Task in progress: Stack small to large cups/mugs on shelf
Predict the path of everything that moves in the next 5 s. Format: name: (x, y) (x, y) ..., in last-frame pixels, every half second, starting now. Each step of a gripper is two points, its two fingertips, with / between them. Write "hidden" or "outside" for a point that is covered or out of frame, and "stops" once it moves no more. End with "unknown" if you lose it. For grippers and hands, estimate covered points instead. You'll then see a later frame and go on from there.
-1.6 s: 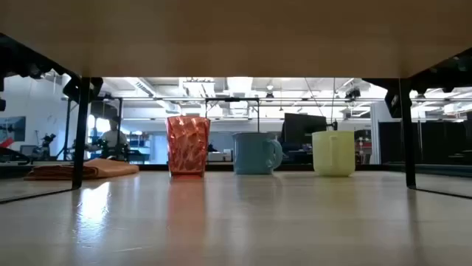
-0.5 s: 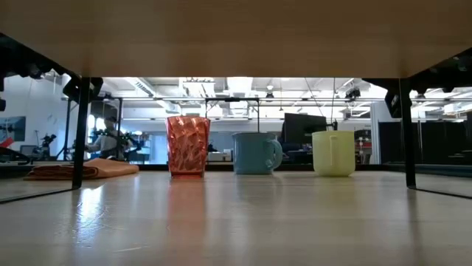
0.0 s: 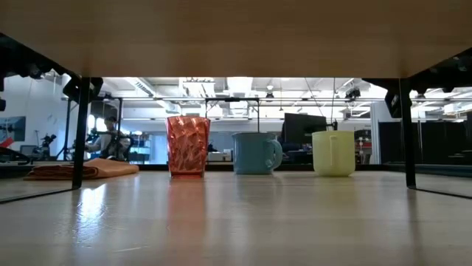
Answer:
pale yellow mug: (333, 153) (333, 153) (333, 153) (333, 153) (333, 153) (333, 153) (333, 153) (333, 153) (337, 146) (342, 138) hidden
right gripper: (362, 79)/(365, 79) outside outside outside outside outside outside (341, 142)/(357, 145) (349, 135)/(359, 137) (358, 126)/(362, 128) outside

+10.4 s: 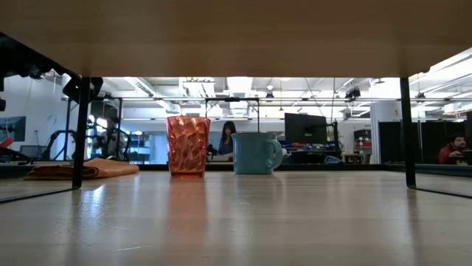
light blue mug: (256, 153) (256, 153) (256, 153) (256, 153) (256, 153) (256, 153) (256, 153) (256, 153) (258, 136) hidden hidden
right gripper: outside outside outside outside outside (261, 105)/(274, 110) (263, 131)/(277, 133) (266, 144)/(279, 146) (269, 123)/(276, 124) outside outside

